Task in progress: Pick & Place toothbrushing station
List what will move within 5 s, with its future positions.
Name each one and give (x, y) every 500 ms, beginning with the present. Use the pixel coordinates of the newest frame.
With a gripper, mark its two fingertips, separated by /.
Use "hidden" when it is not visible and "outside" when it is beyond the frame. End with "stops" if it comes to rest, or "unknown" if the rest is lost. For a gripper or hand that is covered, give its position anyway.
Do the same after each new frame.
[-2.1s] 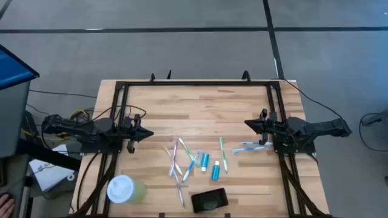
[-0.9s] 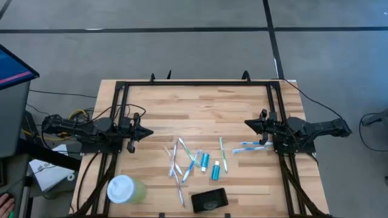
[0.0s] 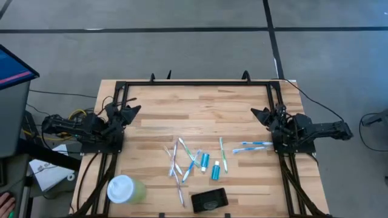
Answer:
robot's left gripper: (142, 106)/(142, 106) (150, 110)/(150, 111) (167, 124)/(167, 124) (178, 135)/(178, 135) (181, 140)/(181, 140) (179, 142)/(179, 142) (180, 142)/(180, 143) (180, 141)/(180, 141) stops
robot's right gripper: (251, 108)/(251, 108) (254, 106)/(254, 106) (241, 116)/(241, 116) (229, 130)/(229, 130) (224, 145)/(224, 145) (223, 152)/(223, 152) (221, 153)/(221, 153) (220, 165)/(220, 165) (222, 178)/(222, 178) (221, 179)/(222, 178) (215, 175)/(222, 172)

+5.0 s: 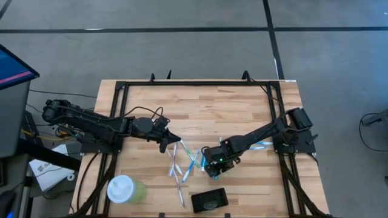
robot's right gripper: (215, 175)/(222, 172) (212, 173)/(219, 170) (210, 167)/(216, 164) (210, 171)/(217, 167) (209, 173)/(217, 170) (210, 173)/(217, 170) (209, 171)/(216, 167) (208, 170)/(213, 163) (211, 173)/(218, 168) (211, 176)/(219, 170) (211, 172)/(219, 166)

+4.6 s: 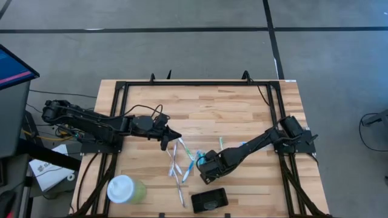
teal bottle with white cap: (211, 168) (211, 168) (211, 168) (210, 167) (208, 164) (206, 155) (202, 145) (199, 146) (201, 148) stops
robot's left gripper: (181, 136)/(181, 136) (181, 136)/(181, 136) (181, 135)/(181, 135) (181, 135)/(181, 135) (182, 136)/(182, 136) (182, 136)/(182, 136) (181, 139)/(182, 140) (183, 145)/(184, 144) (192, 144)/(193, 143) (196, 146)/(198, 145) (197, 146)/(199, 144)
robot's right gripper: (211, 175)/(219, 169) (211, 172)/(219, 166) (210, 175)/(218, 169) (212, 172)/(217, 168) (213, 172)/(216, 168) (211, 164)/(214, 160) (204, 152)/(207, 148) (202, 152)/(204, 149) (203, 153)/(205, 150) (206, 153)/(208, 150) (206, 153)/(208, 150)

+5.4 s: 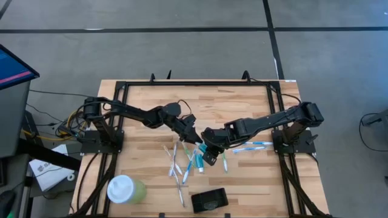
teal bottle with white cap: (203, 148) (203, 148) (203, 148) (204, 148) (204, 148) (203, 149) (201, 153) (199, 157) (200, 166) (203, 180) (206, 193)
robot's left gripper: (200, 145)/(202, 143) (200, 147)/(202, 145) (200, 147)/(202, 146) (200, 147)/(202, 146) (201, 146)/(202, 146) (199, 150)/(200, 150) (187, 145)/(189, 146) (190, 153)/(191, 154) (201, 168)/(203, 171) (208, 181)/(210, 185) (202, 192)/(204, 196)
robot's right gripper: (206, 153)/(208, 150) (206, 153)/(208, 149) (206, 153)/(209, 149) (206, 153)/(209, 149) (204, 155)/(209, 147) (205, 157)/(209, 146) (208, 150)/(213, 137) (217, 164)/(221, 150) (232, 180)/(234, 164) (242, 204)/(239, 184) (247, 214)/(241, 198)

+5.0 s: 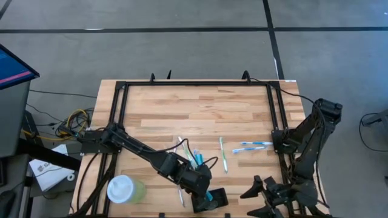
robot's right gripper: (247, 214)/(241, 198) (242, 208)/(239, 193) (240, 199)/(239, 184) (234, 213)/(232, 198) (225, 203)/(224, 189) (220, 207)/(219, 192) (221, 212)/(220, 198) (224, 211)/(224, 196) (225, 208)/(225, 193) (223, 206)/(224, 192) (221, 204)/(223, 190)

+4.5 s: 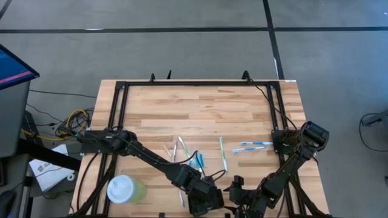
robot's right gripper: (223, 206)/(224, 192) (221, 204)/(223, 190) (217, 204)/(220, 191) (214, 211)/(216, 198) (215, 210)/(216, 195) (217, 210)/(219, 196) (218, 211)/(219, 197) (216, 208)/(218, 194) stops

